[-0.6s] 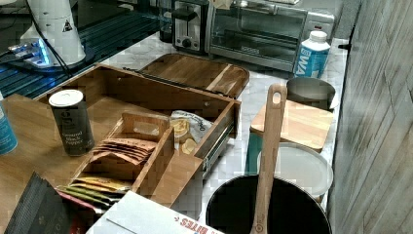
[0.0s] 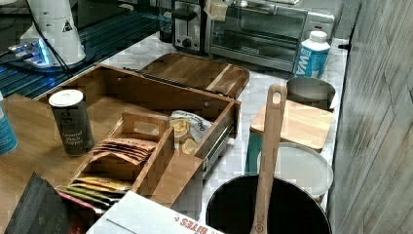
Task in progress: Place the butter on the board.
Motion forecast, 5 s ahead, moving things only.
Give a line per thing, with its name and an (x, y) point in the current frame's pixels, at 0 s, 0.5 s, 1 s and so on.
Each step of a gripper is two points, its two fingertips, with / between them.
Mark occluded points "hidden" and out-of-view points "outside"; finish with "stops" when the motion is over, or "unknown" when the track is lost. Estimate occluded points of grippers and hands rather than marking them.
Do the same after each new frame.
stick of butter: (216, 9) (204, 27) (192, 45) (190, 52) (196, 51) (199, 52) (191, 57) (184, 61) stops
black robot gripper: outside outside (179, 52)/(196, 50) (182, 51)/(198, 50) (188, 50)/(203, 48) (190, 51)/(206, 48) (178, 55)/(199, 55) (165, 59)/(192, 61) stops

